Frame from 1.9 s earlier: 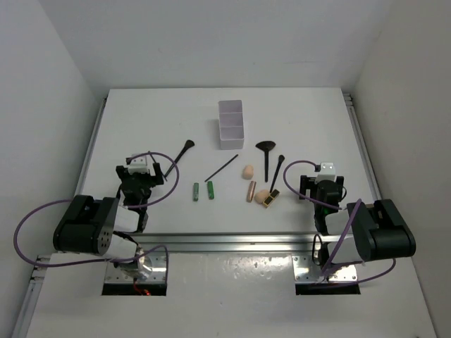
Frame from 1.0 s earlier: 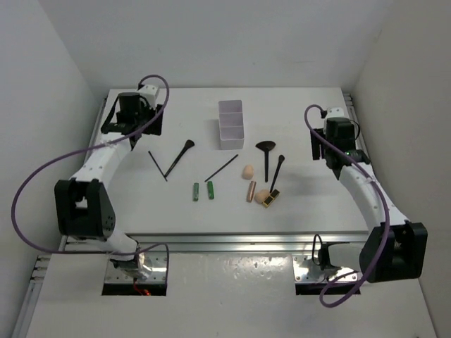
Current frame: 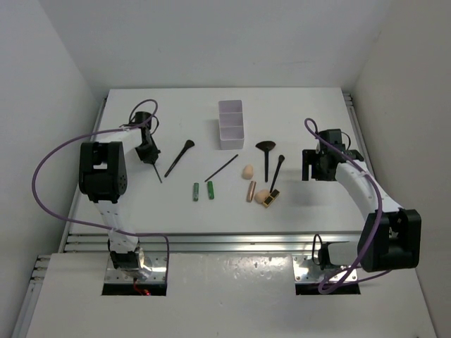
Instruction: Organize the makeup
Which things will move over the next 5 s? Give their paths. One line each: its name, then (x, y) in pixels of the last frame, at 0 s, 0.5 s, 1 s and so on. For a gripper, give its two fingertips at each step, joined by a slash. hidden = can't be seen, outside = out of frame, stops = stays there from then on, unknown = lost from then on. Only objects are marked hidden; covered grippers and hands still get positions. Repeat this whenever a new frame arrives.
thin black liner brush: (155, 168) (150, 160) (207, 87) (236, 89) (238, 96) (236, 86) (234, 97) (234, 113) stops
small black makeup brush: (277, 173) (277, 173) (277, 173) (277, 173) (277, 173) (277, 173) (277, 173) (277, 173) (277, 173) (283, 174) (283, 135)
black and gold lipstick: (271, 199) (271, 199) (271, 199) (271, 199) (271, 199) (271, 199) (271, 199) (271, 199) (271, 199) (283, 211) (285, 214)
robot's left gripper: (152, 163)/(154, 162) (149, 155)/(149, 155) (202, 78)/(202, 78) (240, 86)/(240, 86) (240, 97)/(240, 97) (237, 85)/(237, 85) (236, 93)/(236, 93) (224, 93)/(235, 102) (195, 74)/(208, 85) (157, 111)/(174, 124) (163, 123)/(177, 138)
robot's right gripper: (305, 179)/(326, 179) (306, 177)/(326, 177) (293, 177)/(312, 176) (288, 173)/(305, 173) (284, 169)/(300, 170) (280, 167)/(296, 170) (278, 162)/(293, 166) (275, 166)/(289, 169) (276, 168)/(285, 169) (284, 168)/(285, 169) (284, 124)/(285, 124)

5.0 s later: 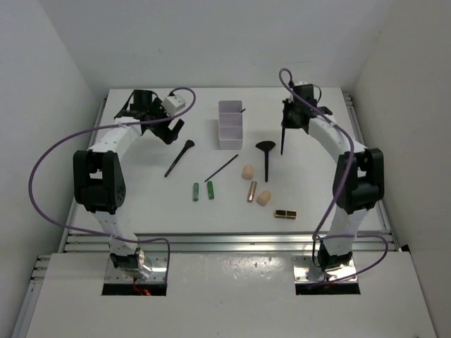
small black makeup brush: (283, 134) (228, 94) (225, 99) (223, 80) (230, 101) (235, 111) stops
black powder brush: (180, 156) (180, 156) (180, 156) (180, 156) (180, 156) (179, 156) (178, 155) (183, 114) (226, 74) (231, 91) (236, 110)
robot's left gripper: (163, 123)/(177, 138) (166, 143)/(179, 156) (167, 143)/(180, 155) (170, 145)/(182, 156) (172, 144)/(183, 153) (180, 147)/(188, 154) (186, 149)/(187, 150) (190, 103)/(192, 104) (228, 62)/(230, 64) (232, 81)/(234, 82) (226, 90)/(237, 100)
robot's right gripper: (284, 124)/(285, 124) (229, 84)/(230, 83) (223, 94)/(224, 93) (224, 74)/(225, 73) (228, 95)/(229, 95) (228, 105)/(243, 97) (241, 99)/(261, 89) (263, 112)/(282, 106) (268, 136)/(286, 131) (271, 132)/(289, 127) (264, 140)/(278, 138)

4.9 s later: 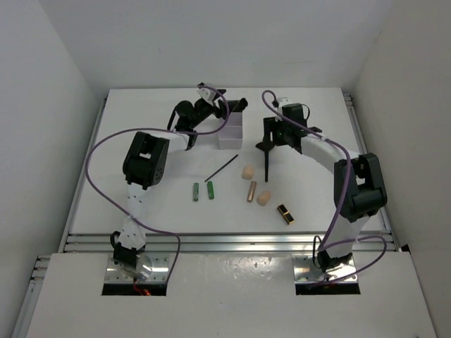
black fan brush: (266, 158) (266, 158) (266, 157) (267, 119) (236, 60) (222, 88) (223, 107) (222, 106) (222, 104) (236, 106) (237, 106)
robot's left gripper: (226, 90)/(237, 101) (209, 68)/(221, 79) (177, 93)/(192, 105) (171, 129)/(185, 139) (166, 130)/(181, 139) (164, 130)/(179, 139) (180, 130)/(192, 141) (220, 144)/(227, 159) (225, 154)/(233, 166) (228, 164)/(228, 164) (228, 166)/(228, 166)
robot's right gripper: (264, 140)/(279, 138) (264, 155)/(277, 153) (268, 153)/(269, 153) (269, 105)/(271, 105) (233, 60)/(235, 60) (219, 87)/(220, 86) (219, 101)/(232, 94) (239, 111)/(260, 100) (265, 147)/(286, 135) (278, 145)/(300, 134) (289, 138)/(313, 132)

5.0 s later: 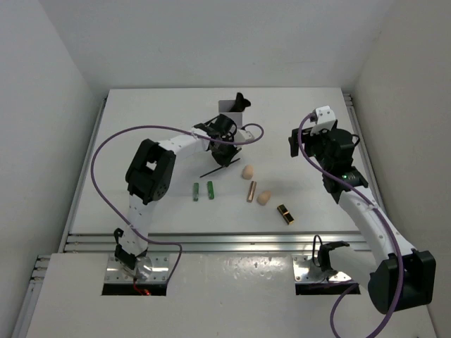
long slim black brush: (220, 168) (227, 117) (234, 85) (234, 102) hidden hidden hidden hidden hidden hidden hidden
black and gold lipstick: (285, 214) (285, 214) (285, 214) (285, 214) (285, 214) (285, 214) (290, 213) (283, 182) (239, 110) (227, 106) (227, 117)
robot's left gripper: (228, 165)/(228, 165) (235, 110)/(235, 110) (237, 76)/(237, 76) (229, 84)/(229, 84) (223, 95)/(234, 104) (200, 76)/(215, 86) (169, 133)/(186, 141) (165, 138)/(182, 146) (157, 142)/(174, 148) (151, 143)/(169, 148) (152, 144)/(169, 148)
robot's right gripper: (290, 137)/(314, 131) (291, 131)/(314, 126) (283, 135)/(302, 132) (282, 137)/(299, 133) (277, 179)/(292, 172) (275, 206)/(289, 200) (284, 210)/(289, 207) (279, 182)/(283, 179) (232, 95)/(237, 92) (220, 99)/(225, 97) (224, 113)/(228, 111)

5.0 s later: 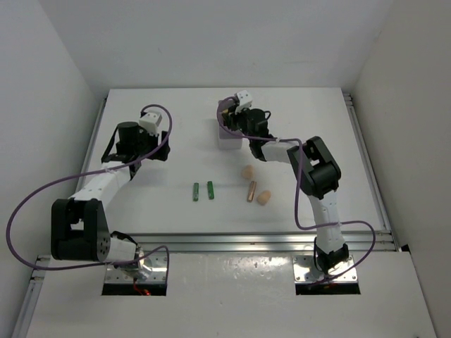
green tube: (196, 192) (196, 192) (196, 192) (191, 192) (188, 182) (196, 162) (211, 143) (225, 124) hidden hidden hidden
robot's left gripper: (152, 144)/(170, 149) (177, 159)/(192, 169) (191, 174)/(203, 182) (193, 186)/(201, 190) (191, 183)/(194, 184) (212, 103)/(215, 105) (234, 101)/(236, 103) (233, 114)/(236, 116) (230, 101)/(238, 109) (193, 108)/(205, 114) (169, 143)/(184, 148)
robot's right gripper: (224, 113)/(228, 111) (223, 124)/(237, 117) (242, 133)/(258, 124) (257, 150)/(274, 142) (262, 152)/(280, 144) (270, 155)/(287, 148) (274, 142)/(291, 134) (272, 144)/(288, 135) (258, 157)/(276, 146) (253, 174)/(268, 170) (249, 185)/(263, 183)

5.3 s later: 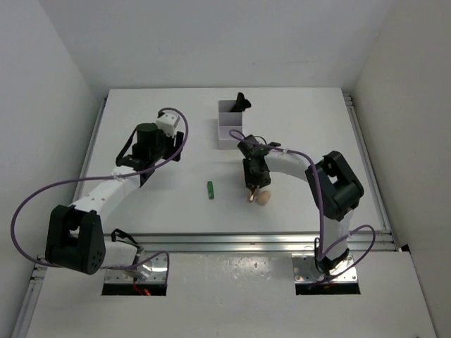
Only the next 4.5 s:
rose gold tube: (254, 192) (254, 191) (255, 174) (235, 126) (224, 108) (223, 118) (223, 123) stops
robot's left gripper: (167, 142)/(183, 147) (165, 140)/(181, 146) (165, 141)/(180, 146) (166, 146)/(181, 151) (160, 149)/(175, 152) (159, 147)/(174, 149) (166, 147)/(180, 151) (199, 165)/(212, 178) (206, 182)/(218, 190) (212, 187)/(213, 187)
robot's right gripper: (251, 188)/(260, 186) (253, 188)/(258, 188) (253, 177)/(257, 177) (220, 103)/(225, 100) (222, 102)/(226, 99) (220, 117)/(224, 115) (218, 125)/(234, 115) (243, 135)/(266, 123) (268, 167)/(293, 157) (277, 171)/(302, 160)

